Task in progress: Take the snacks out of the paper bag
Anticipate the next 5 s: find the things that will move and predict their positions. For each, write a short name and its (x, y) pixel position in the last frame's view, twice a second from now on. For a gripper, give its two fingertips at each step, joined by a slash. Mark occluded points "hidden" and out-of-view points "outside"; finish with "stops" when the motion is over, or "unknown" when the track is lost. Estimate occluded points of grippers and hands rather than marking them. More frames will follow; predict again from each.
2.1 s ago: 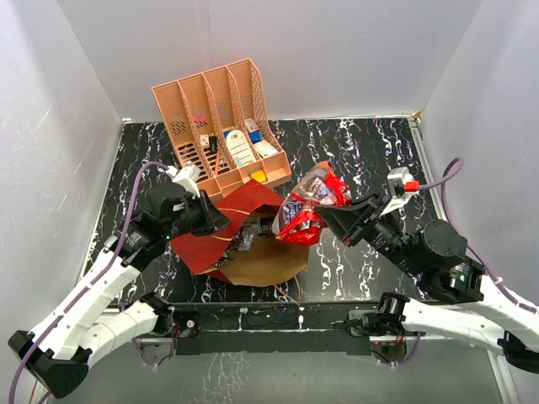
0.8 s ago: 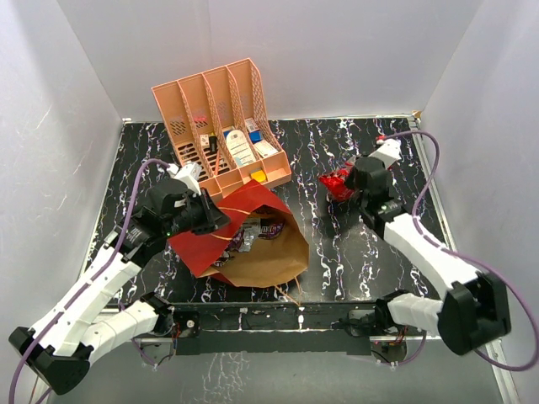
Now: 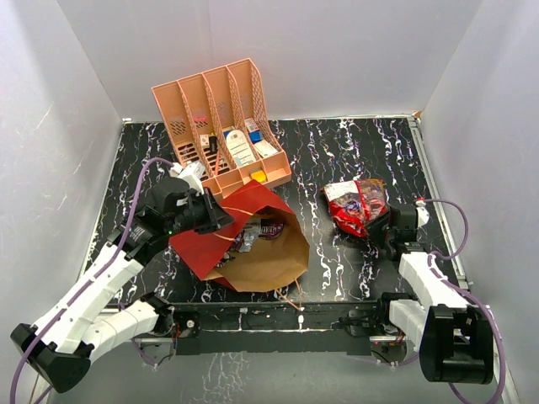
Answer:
red paper bag: (243, 240) (242, 240) (243, 240) (243, 240) (244, 240) (244, 242) (241, 244) (233, 254) stops
large red snack bag: (355, 205) (354, 201) (352, 202) (336, 182) stops
purple M&M's packet: (235, 240) (235, 240) (235, 240) (235, 241) (235, 241) hidden (232, 246) (227, 257) hidden hidden (230, 262)
purple and brown M&M's packet: (221, 258) (221, 258) (221, 258) (224, 257) (225, 256) hidden (219, 258) (216, 262) (215, 263) stops
dark brown candy packet: (269, 229) (269, 229) (269, 229) (269, 230) (269, 230) (271, 231) (268, 236) (265, 246) hidden hidden hidden
silver snack packet: (249, 235) (249, 235) (249, 235) (249, 236) (249, 237) (250, 239) (247, 242) (243, 250) hidden hidden hidden
robot's left gripper: (232, 218)/(232, 218) (232, 218)/(232, 218) (233, 219)/(233, 219) (235, 222)/(235, 222) (237, 224)/(237, 224) (245, 219)/(245, 219) (232, 220)/(232, 220) (238, 221)/(238, 221) stops
robot's right gripper: (367, 223)/(373, 231) (367, 199)/(385, 220) (354, 219)/(362, 228) (339, 195)/(350, 206) (334, 201)/(353, 208) (300, 234)/(311, 216) (288, 266)/(289, 245) (249, 293)/(251, 278) (227, 270)/(239, 251) (211, 256)/(234, 237) (217, 260)/(230, 249)

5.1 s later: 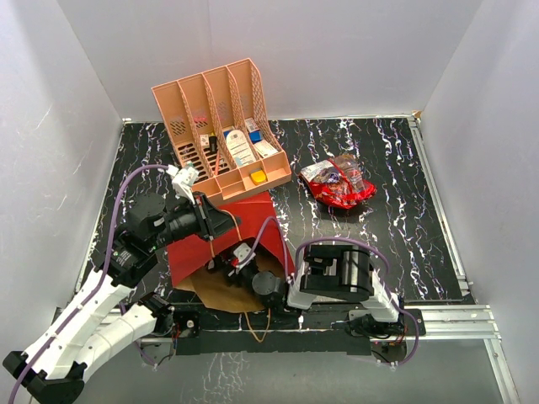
purple M&M's packet: (230, 262) (233, 264) (239, 276) (280, 288) (332, 203) (338, 228) (335, 234) stops
robot's left gripper: (240, 219)/(240, 219) (239, 221)/(239, 221) (236, 221)/(236, 221) (232, 220)/(232, 220) stops
robot's right gripper: (218, 261)/(229, 251) (232, 260)/(234, 258) (246, 280)/(247, 278) (293, 292)/(293, 290) (333, 212)/(336, 212) (337, 236)/(339, 236) (336, 238)/(339, 239) (331, 214)/(352, 218) (290, 255)/(294, 228) (246, 309)/(248, 279) (218, 280)/(233, 258)

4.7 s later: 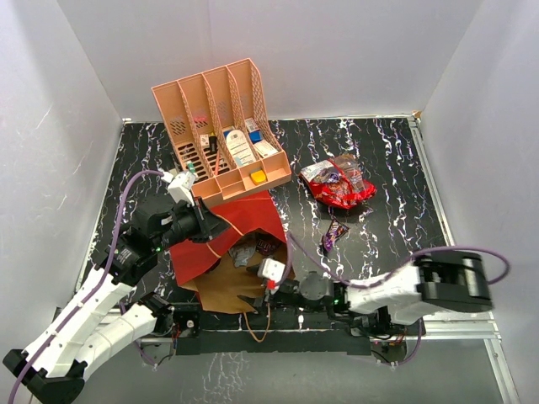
red paper bag: (233, 253) (232, 253) (226, 248) (224, 247) (222, 247) (224, 244) stops
purple and brown M&M's packet: (211, 264) (211, 264) (203, 256) (200, 254) (200, 254) (201, 251) (203, 249) (203, 249) (203, 250) (205, 255) (218, 269)
dark brown candy packet: (266, 245) hidden (253, 237) stops
silver snack packet: (243, 252) (241, 252) (233, 247) stops
robot's left gripper: (229, 222)/(229, 222) (229, 224)/(229, 224) (228, 215)/(228, 215) (230, 209)/(230, 209) (229, 212)/(229, 212) (227, 216)/(227, 216) (229, 217)/(229, 217) (233, 219)/(233, 219) (233, 220)/(233, 220) (232, 221)/(232, 221) (229, 217)/(229, 217)
robot's right gripper: (237, 294)/(245, 269) (203, 272)/(222, 250) (203, 271)/(223, 250) (216, 297)/(228, 268) (199, 299)/(207, 284) (203, 286)/(212, 269) (204, 287)/(215, 268) (193, 265)/(210, 249) (191, 252)/(208, 238) (204, 252)/(208, 248) (220, 272)/(222, 270)

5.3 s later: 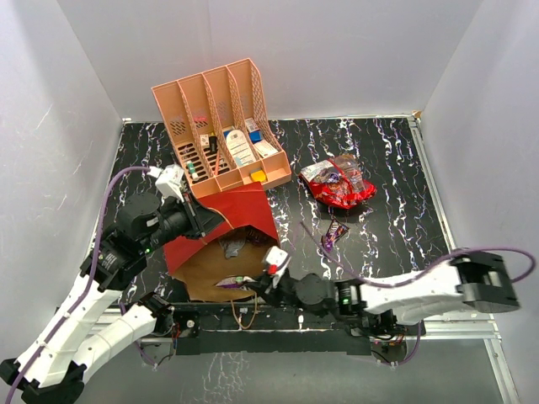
purple and brown M&M's packet: (235, 283) (264, 258) (294, 204) (344, 195) (360, 229) (346, 237) (346, 237) (347, 237) hidden (347, 237) (347, 237)
robot's right gripper: (247, 282)/(248, 279) (280, 267)/(281, 264) (299, 191)/(303, 190) (360, 214)/(362, 216) (364, 238)/(366, 240) (349, 247)/(351, 249) (351, 232)/(365, 247) (317, 211)/(336, 210) (281, 263)/(285, 237) (241, 297)/(243, 268) (241, 253)/(248, 230)

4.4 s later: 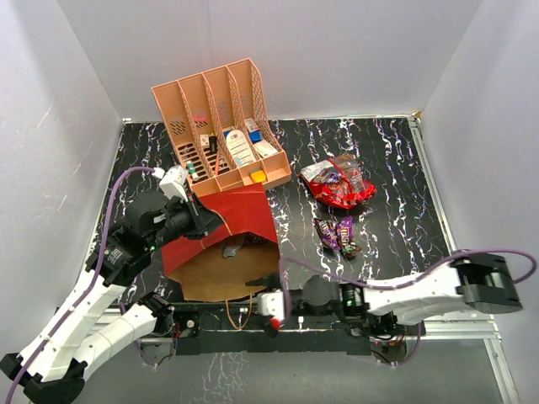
dark brown candy packet: (254, 236) hidden hidden (240, 244) (230, 255) (248, 286) (274, 200) (353, 191) (364, 227) (360, 229) (357, 231)
silver snack packet: (232, 245) (231, 246) (231, 247) (228, 248) (221, 255) stops
robot's right gripper: (246, 314)/(245, 282) (240, 265)/(245, 240) (251, 245)/(256, 226) (252, 239)/(253, 234) (246, 254)/(247, 251) (256, 287)/(257, 283) (283, 205)/(286, 203) (358, 200)/(361, 201) (370, 229)/(372, 231) (364, 231)/(365, 233) (362, 232)/(370, 238)

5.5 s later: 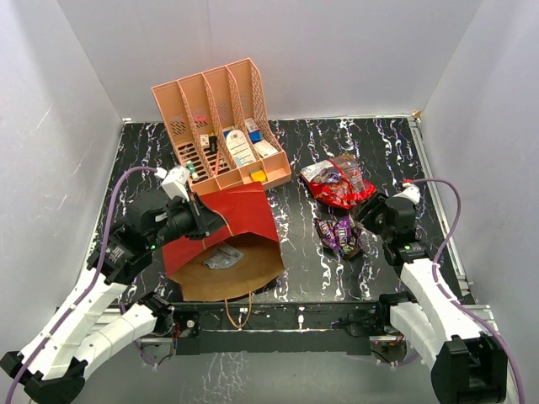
silver snack packet: (223, 256) (223, 256) (223, 256) hidden hidden hidden (228, 262) (239, 265) (273, 236) (324, 185) (358, 210)
robot's right gripper: (356, 207)/(368, 214) (297, 214)/(306, 209) (247, 290)/(246, 270) (218, 291)/(224, 274) (205, 269)/(221, 251) (210, 262)/(224, 249) (222, 261)/(225, 257) (231, 285)/(233, 280) (266, 234)/(270, 230) (336, 186)/(342, 186) (385, 223)/(388, 227)

